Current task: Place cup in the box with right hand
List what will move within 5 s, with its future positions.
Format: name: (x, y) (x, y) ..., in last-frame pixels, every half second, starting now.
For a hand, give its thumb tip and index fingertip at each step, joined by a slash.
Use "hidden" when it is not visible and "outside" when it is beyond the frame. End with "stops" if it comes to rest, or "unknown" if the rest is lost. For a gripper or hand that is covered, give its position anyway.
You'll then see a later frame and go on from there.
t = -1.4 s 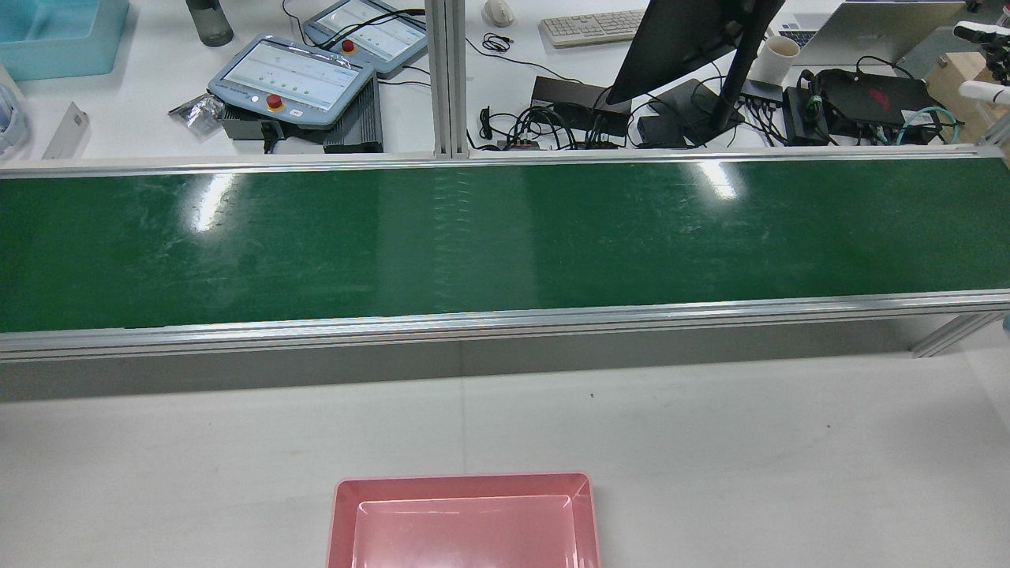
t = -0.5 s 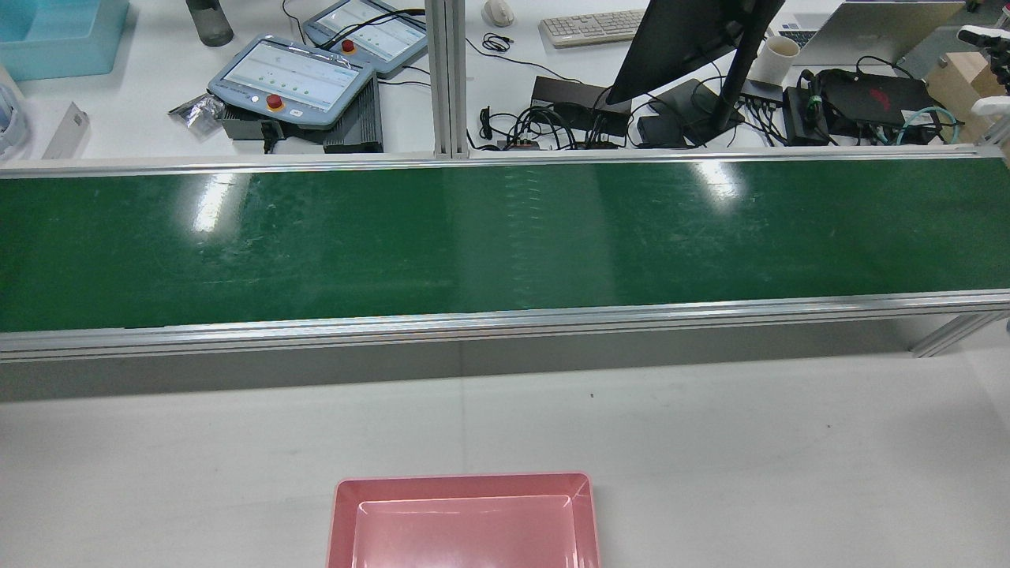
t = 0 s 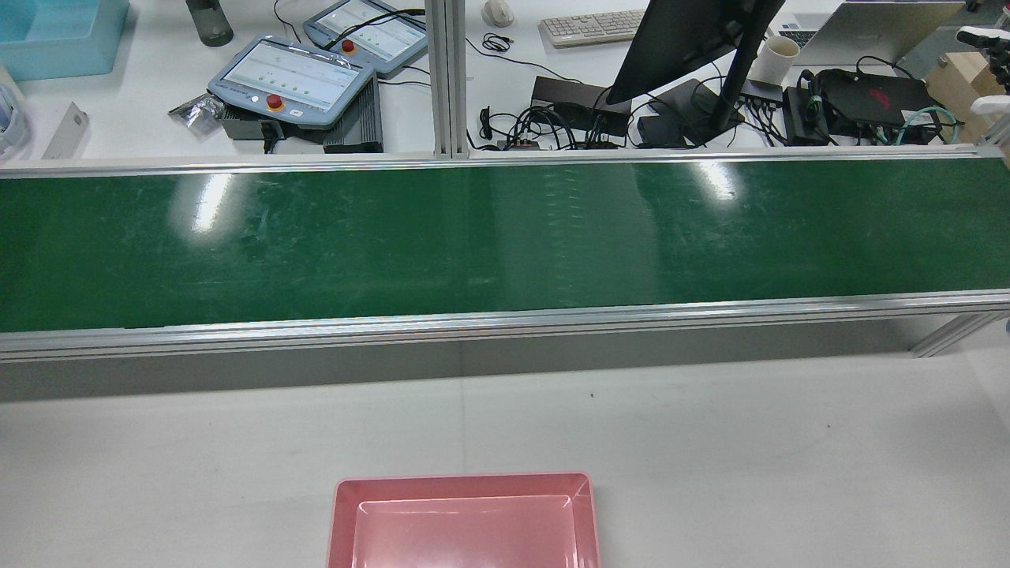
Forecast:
blue plastic cup: hidden hidden (2, 218) (18, 212) (45, 204) (90, 202) (136, 201) (182, 199) (229, 198) (275, 196) (320, 195)
right robot hand: (972, 106)/(958, 33) (967, 101)/(956, 32) (963, 96)/(954, 30) (957, 91)/(952, 33) (963, 85)/(949, 36) (982, 89)/(948, 34) (965, 83)/(950, 30) (987, 82)/(949, 29) (1002, 94)/(945, 33) (1004, 111)/(936, 40) (991, 118)/(934, 47)

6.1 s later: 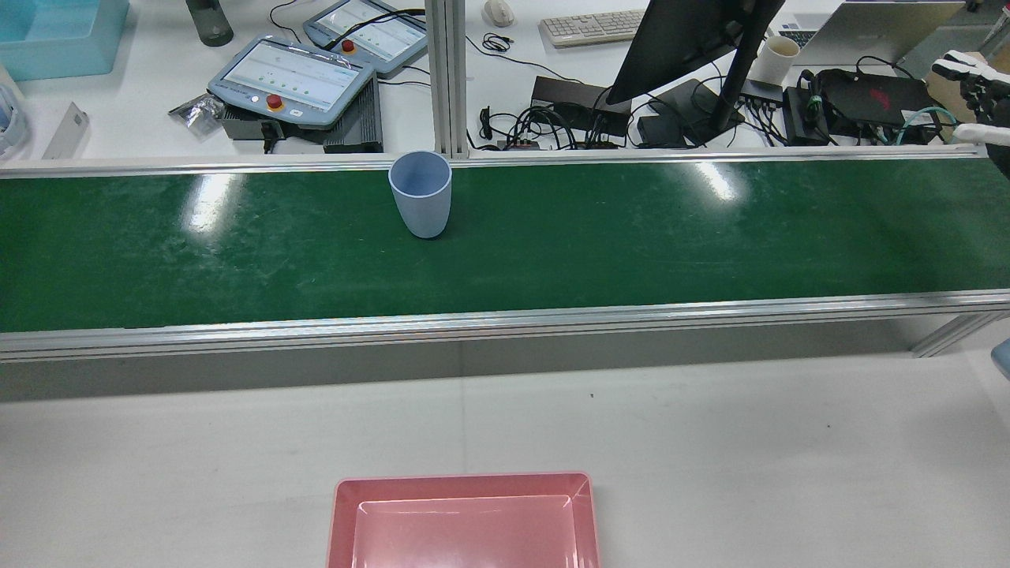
blue plastic cup: (421, 192) (466, 191) (512, 190) (555, 189) (595, 188) (638, 186) (681, 186) (723, 186) (763, 186) (803, 185) (843, 186)
right robot hand: (955, 131)/(933, 65) (944, 127)/(919, 67) (933, 122)/(906, 70) (920, 126)/(894, 71) (903, 142)/(884, 73) (896, 162)/(863, 88) (879, 170)/(848, 99) (864, 173)/(840, 106) (857, 187)/(831, 120) (850, 201)/(823, 133) (848, 212)/(820, 147)

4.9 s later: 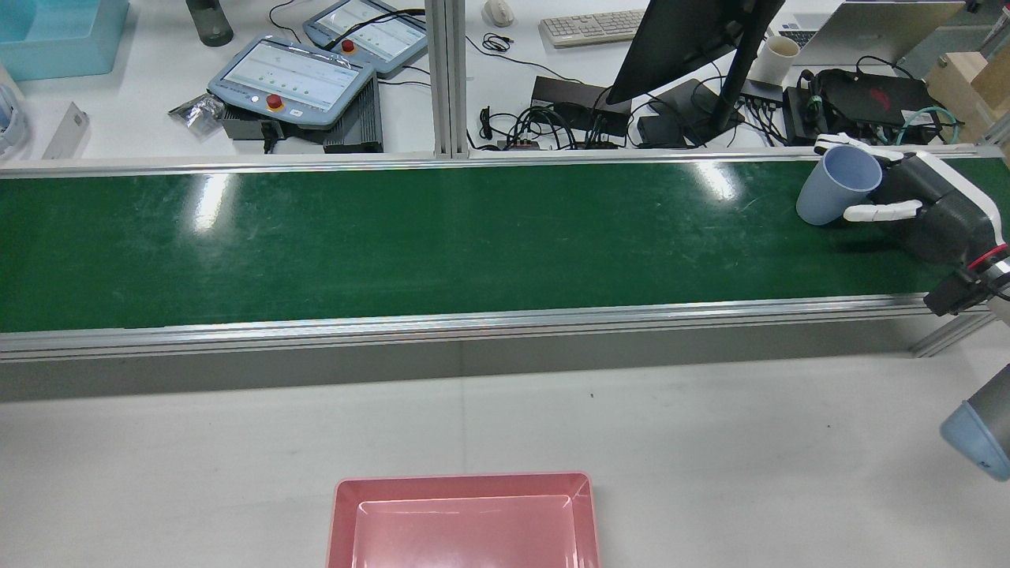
blue plastic cup: (838, 185) (879, 193) (920, 164) (868, 113) (705, 277) (545, 446) (530, 489) (496, 491) (443, 566) (441, 553) (439, 541)
right robot hand: (844, 213)/(816, 145) (875, 200)/(855, 161) (910, 173)/(883, 131) (863, 142)/(840, 68) (704, 324)/(667, 239) (550, 510)/(495, 416) (559, 560)/(481, 460) (505, 541)/(444, 436) (510, 557)/(439, 445) (594, 375)/(530, 299) (669, 215)/(611, 170)

